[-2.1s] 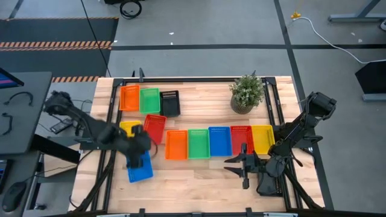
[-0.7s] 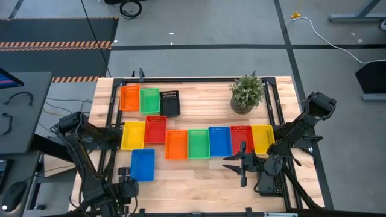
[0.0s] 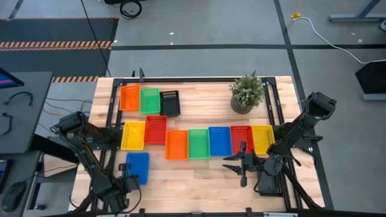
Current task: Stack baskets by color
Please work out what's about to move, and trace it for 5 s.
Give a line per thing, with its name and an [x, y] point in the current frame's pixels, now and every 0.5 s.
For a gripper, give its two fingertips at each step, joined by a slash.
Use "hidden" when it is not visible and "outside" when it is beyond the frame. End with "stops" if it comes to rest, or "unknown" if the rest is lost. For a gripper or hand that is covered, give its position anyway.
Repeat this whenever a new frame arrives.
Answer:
blue plastic basket: [137, 169] [156, 180] [213, 149] [217, 144] [220, 139] stops
robot's left gripper: [132, 186]/[132, 186] [149, 195]/[149, 195] [206, 162]/[206, 162] [217, 151]/[217, 151] [215, 153]/[215, 153] [215, 153]/[215, 154] [216, 152]/[217, 157] [209, 150]/[208, 156] [167, 147]/[168, 152] [153, 147]/[153, 151] [152, 139]/[153, 147]
robot's right gripper: [222, 165]/[222, 159] [229, 181]/[227, 175] [250, 201]/[247, 194] [249, 197]/[246, 189] [247, 196]/[245, 189] [247, 196]/[245, 188] [247, 196]/[244, 189] [244, 195]/[242, 188] [237, 195]/[235, 188] [219, 180]/[219, 174] [216, 179]/[215, 173]

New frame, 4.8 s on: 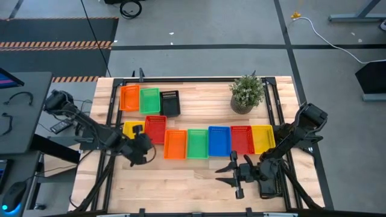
red plastic basket: [155, 130] [155, 129] [156, 129] [172, 128] [182, 127] [186, 128] [203, 130] [241, 143] [244, 140] stops
robot's left gripper: [152, 141]/[153, 147] [152, 140]/[152, 146] [149, 139]/[149, 139] [168, 143]/[168, 143] [179, 142]/[179, 143] [182, 143]/[182, 143] [174, 135]/[175, 142] [158, 142]/[160, 148] stops
robot's right gripper: [215, 179]/[215, 173] [216, 180]/[215, 173] [215, 179]/[214, 173] [192, 164]/[193, 157] [188, 150]/[188, 140] [188, 144]/[188, 138] [205, 146]/[205, 145] [245, 159]/[245, 159] [248, 153]/[248, 152] [247, 151]/[247, 149] [248, 153]/[248, 148]

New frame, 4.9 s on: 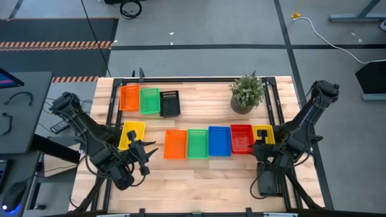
yellow plastic basket: [131, 136] [131, 136] [131, 136] [132, 136] [132, 136] [132, 136] [132, 136] [132, 136] [132, 136] [132, 136] [141, 141]
robot's left gripper: [156, 143]/[158, 149] [156, 143]/[158, 149] [156, 145]/[158, 151] [139, 160]/[139, 165] [131, 152]/[132, 159] [137, 147]/[138, 156] [158, 154]/[159, 161] [161, 155]/[162, 162] [157, 156]/[157, 163] [131, 150]/[131, 157] [131, 148]/[131, 153]
robot's right gripper: [248, 152]/[247, 147] [242, 148]/[242, 146] [238, 150]/[238, 150] [222, 169]/[222, 168] [221, 178]/[221, 178] [226, 184]/[226, 183] [254, 197]/[254, 196] [272, 203]/[272, 195] [274, 202]/[274, 195] [221, 194]/[221, 187] [212, 201]/[211, 194]

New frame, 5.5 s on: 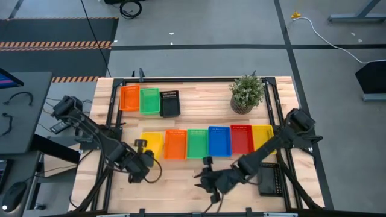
yellow plastic basket: [150, 146] [170, 163] [177, 165] [215, 158] [254, 151] [267, 147] [267, 141] [265, 138] stops
robot's left gripper: [148, 163]/[148, 164] [162, 178]/[161, 178] [168, 177]/[168, 177] [163, 145]/[162, 150] [158, 140]/[160, 145] [156, 144]/[158, 148] [156, 143]/[157, 147] [156, 143]/[157, 147] [156, 143]/[157, 147] [156, 145]/[158, 149] [160, 153]/[161, 158]
robot's right gripper: [195, 185]/[194, 178] [183, 174]/[179, 165] [186, 176]/[183, 170] [200, 169]/[200, 169] [245, 157]/[246, 157] [257, 150]/[257, 150] [259, 142]/[259, 142] [257, 138]/[258, 138] [252, 137]/[259, 135] [224, 163]/[227, 159] [200, 192]/[201, 186]

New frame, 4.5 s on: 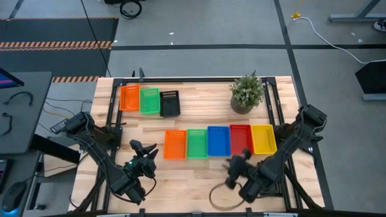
orange plastic basket: [129, 98] [129, 98] [129, 98] [129, 98] [129, 98] [129, 97] [125, 95] [130, 89] [152, 109] [172, 138] [178, 144]
robot's left gripper: [156, 145]/[158, 149] [160, 153]/[161, 158] [163, 133]/[164, 134] [143, 101]/[146, 106] [135, 104]/[137, 110] [133, 104]/[134, 109] [125, 110]/[125, 111] [130, 96]/[131, 97] [148, 118]/[148, 119] [167, 153]/[167, 154] [172, 158]/[172, 159]
robot's right gripper: [224, 163]/[227, 159] [200, 192]/[201, 186] [196, 186]/[196, 180] [208, 154]/[210, 149] [211, 165]/[212, 160] [211, 167]/[212, 162] [217, 178]/[217, 172] [219, 181]/[219, 175] [218, 179]/[218, 173] stops

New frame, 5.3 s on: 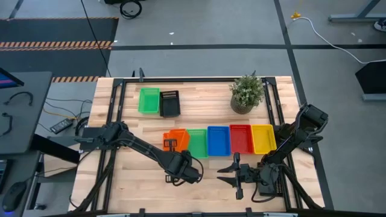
robot's left gripper: [171, 157]/[171, 158] [172, 156]/[172, 156] [170, 152]/[170, 153] [171, 151]/[171, 158] [182, 138]/[183, 143] [181, 133]/[181, 134] [164, 141]/[164, 141] [157, 139]/[157, 139] [166, 149]/[166, 149] [154, 137]/[155, 137] [145, 109]/[145, 115]
robot's right gripper: [217, 177]/[217, 171] [217, 177]/[217, 171] [217, 177]/[216, 171] [217, 177]/[216, 171] [217, 177]/[217, 172] [217, 178]/[217, 172] [219, 179]/[219, 174] [214, 168]/[214, 163] stops

